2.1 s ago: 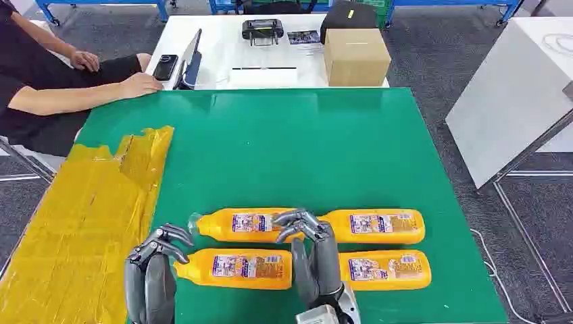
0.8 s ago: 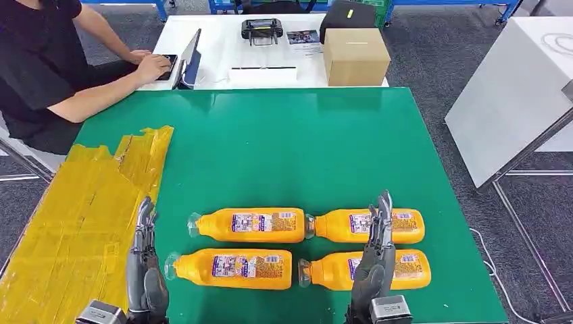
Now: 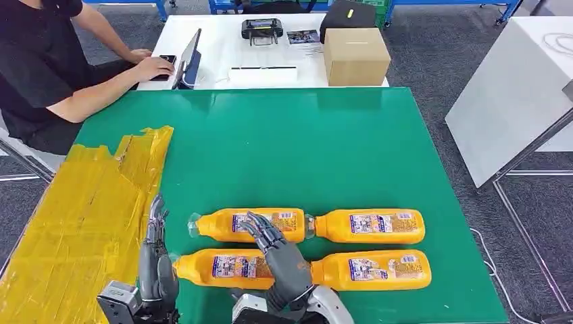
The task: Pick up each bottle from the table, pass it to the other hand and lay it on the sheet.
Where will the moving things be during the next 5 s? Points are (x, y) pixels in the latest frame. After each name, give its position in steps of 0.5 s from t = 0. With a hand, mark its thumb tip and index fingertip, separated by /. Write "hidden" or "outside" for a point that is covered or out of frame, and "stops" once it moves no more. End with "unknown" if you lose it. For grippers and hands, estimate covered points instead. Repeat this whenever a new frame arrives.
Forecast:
orange detergent bottle: (233, 268) (233, 268) (234, 266) (232, 269) (230, 268) (228, 266) (224, 253) (220, 240) (214, 234) (205, 239) (179, 260)
left robot hand: (167, 256)/(164, 201) (163, 253)/(150, 198) (159, 251)/(149, 197) (159, 253)/(150, 198) (147, 252)/(132, 198) (134, 251)/(114, 198) (144, 252)/(125, 211) (153, 253)/(137, 224) (160, 262)/(152, 233) (165, 281)/(172, 237) (163, 286)/(176, 248)
right robot hand: (235, 292)/(242, 224) (244, 316)/(229, 256) (262, 308)/(245, 253) (267, 303)/(251, 248) (264, 292)/(248, 247) (261, 280)/(246, 245) (254, 283)/(250, 239) (247, 285)/(254, 232) (241, 288)/(252, 229) (235, 291)/(244, 232) (219, 303)/(215, 246)
person's right hand: (161, 61)/(174, 66) (144, 42)/(159, 48) (156, 52)/(163, 55) (149, 53)/(165, 60) (151, 57)/(166, 64) (154, 61)/(167, 67) (153, 60)/(166, 66) stops

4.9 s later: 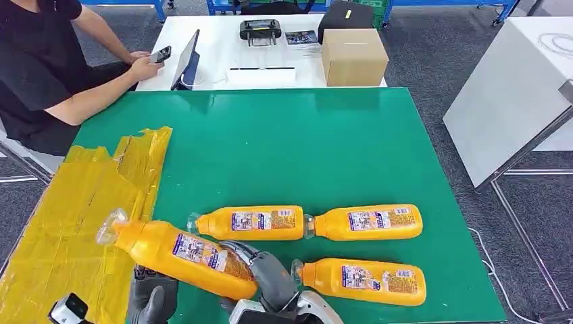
orange detergent bottle: (183, 257) (162, 272) (166, 270) (136, 227) (128, 233) (123, 245) (117, 255) (117, 259) (122, 257) stops
orange detergent bottle: (249, 223) (249, 223) (249, 223) (249, 223) (249, 223) (249, 223) (249, 223) (249, 223) (249, 223) (248, 222) (236, 207)
left robot hand: (160, 287)/(175, 249) (172, 280)/(180, 244) (177, 275)/(182, 251) (156, 240)/(132, 199) (148, 249)/(145, 200) (140, 266)/(143, 212) (129, 281)/(133, 224) (125, 281)/(130, 226) (124, 270)/(131, 221) (109, 246)/(116, 193) (74, 229)/(108, 189)
right robot hand: (222, 302)/(220, 243) (208, 306)/(192, 257) (210, 306)/(193, 256) (229, 257)/(230, 193) (240, 225)/(239, 167) (245, 226)/(236, 174) (248, 234)/(232, 186) (256, 239)/(237, 193) (267, 242)/(248, 197) (266, 241)/(252, 202) (253, 234)/(248, 192)
person's right hand: (152, 58)/(164, 64) (154, 54)/(163, 62) (153, 56)/(166, 64) (154, 58)/(166, 67) (155, 60)/(163, 69) (154, 59)/(159, 67) (151, 56)/(155, 64) (125, 74)/(130, 83) (82, 106)/(90, 116) (56, 164)/(68, 159) (65, 205)/(67, 217)

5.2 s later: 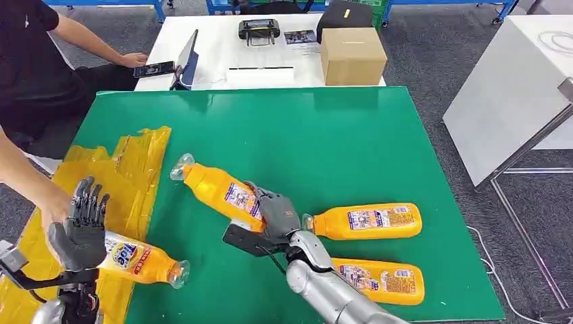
orange detergent bottle: (123, 257) (80, 195) (37, 132) (71, 95) (157, 76) (174, 72) stops
orange detergent bottle: (227, 197) (202, 206) (177, 216) (161, 229) (151, 246) (147, 253) (149, 252) (151, 251) (126, 215) (123, 226) (119, 236)
left robot hand: (56, 226)/(107, 195) (113, 240)/(134, 205) (171, 255)/(161, 215) (190, 264)/(173, 220) (182, 271)/(175, 221) (180, 267)/(181, 227) (183, 265)/(183, 227) (186, 265)/(184, 226) (134, 238)/(118, 187) (134, 254)/(121, 203) (134, 269)/(123, 220)
right robot hand: (246, 231)/(244, 183) (226, 242)/(222, 191) (207, 253)/(200, 198) (196, 264)/(186, 209) (191, 276)/(179, 224) (188, 280)/(174, 229) (189, 281)/(172, 226) (190, 281)/(172, 221) (208, 270)/(209, 202) (225, 270)/(224, 202) (242, 270)/(239, 201)
person's right hand: (76, 215)/(72, 243) (61, 172)/(68, 196) (46, 129)/(64, 149) (85, 106)/(104, 124) (159, 97)/(172, 112) (162, 85)/(169, 96) (152, 71)/(160, 82) (143, 57)/(154, 70) stops

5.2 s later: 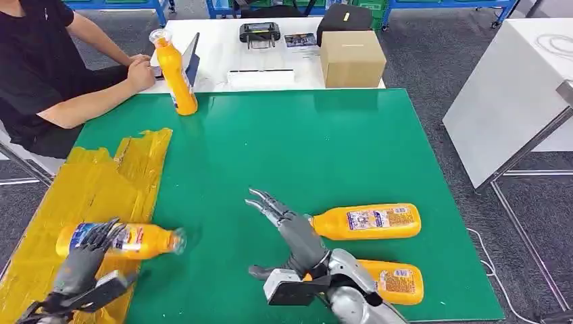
orange detergent bottle: (118, 241) (85, 292) (84, 292) (81, 289) (18, 262) hidden (109, 59) (147, 78) stops
left robot hand: (134, 276)/(124, 226) (82, 303)/(78, 253) (49, 289)/(62, 244) (42, 283)/(58, 240) (43, 277)/(57, 233) (47, 273)/(59, 230) (56, 263)/(74, 219) (73, 251)/(90, 211) (78, 250)/(94, 209) (82, 245)/(98, 205) (85, 242)/(101, 203)
right robot hand: (249, 269)/(245, 200) (307, 299)/(307, 230) (334, 316)/(332, 246) (372, 323)/(374, 262) (386, 323)/(383, 262) (394, 322)/(385, 261) (407, 323)/(397, 271) (409, 311)/(394, 270) (403, 320)/(389, 268) stops
person's right hand: (145, 60)/(154, 72) (138, 67)/(148, 78) (86, 130)/(96, 142) (77, 237)/(42, 254) outside outside (119, 83)/(134, 96) (136, 86)/(141, 100) (139, 77)/(147, 86) (136, 76)/(145, 85) (134, 74)/(143, 83)

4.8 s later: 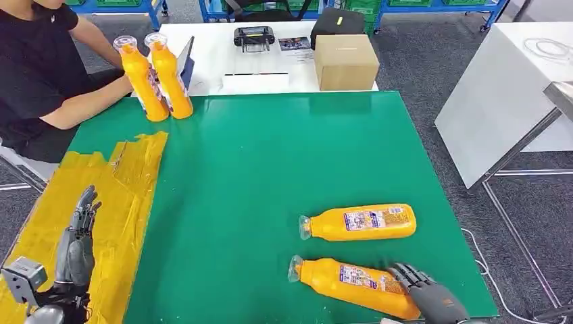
orange detergent bottle: (357, 286) (358, 288) (325, 283) (299, 241) (265, 219) (224, 231) (184, 249) (150, 263) (153, 262) (146, 246) (122, 233)
left robot hand: (85, 242)/(100, 203) (85, 242)/(101, 203) (83, 254)/(100, 212) (97, 268)/(122, 229) (135, 277)/(155, 230) (149, 279)/(165, 229) (155, 280)/(168, 229) (159, 278)/(174, 235) (171, 275)/(179, 242) (162, 263)/(156, 230) (135, 253)/(125, 216)
right robot hand: (400, 322)/(388, 268) (399, 323)/(388, 276) (367, 323)/(358, 271) (331, 290)/(337, 233) (299, 267)/(305, 212) (268, 273)/(268, 220) (237, 286)/(231, 234) (213, 294)/(199, 242) (210, 296)/(197, 244) (226, 292)/(218, 235) (255, 279)/(253, 214)

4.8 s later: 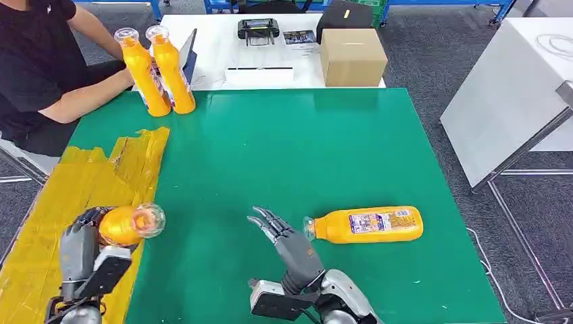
orange detergent bottle: (128, 225) (114, 246) (121, 248) (121, 251) (117, 253) (111, 259) (115, 259) (122, 256) (126, 255) hidden hidden
left robot hand: (134, 247)/(116, 209) (136, 263)/(137, 226) (138, 270)/(144, 225) (135, 276)/(140, 225) (145, 265)/(132, 218) (147, 246)/(124, 205) (131, 242)/(115, 202) (112, 241)/(106, 201) (100, 238)/(102, 198) (100, 234)/(103, 193) (100, 231)/(105, 188)
right robot hand: (250, 283)/(247, 218) (263, 273)/(261, 209) (267, 267)/(263, 204) (278, 271)/(273, 210) (288, 284)/(283, 222) (292, 292)/(287, 230) (307, 289)/(305, 228) (325, 283)/(326, 223) (338, 275)/(342, 218) (345, 263)/(348, 212) (351, 253)/(354, 207)
person's right hand: (136, 69)/(145, 78) (136, 69)/(145, 78) (137, 70)/(146, 79) (139, 71)/(147, 80) (137, 69)/(146, 78) (102, 67)/(117, 79) (86, 116)/(102, 117) (76, 178)/(93, 165) (59, 201)/(71, 189) (28, 165)/(33, 176) (4, 136)/(2, 166)

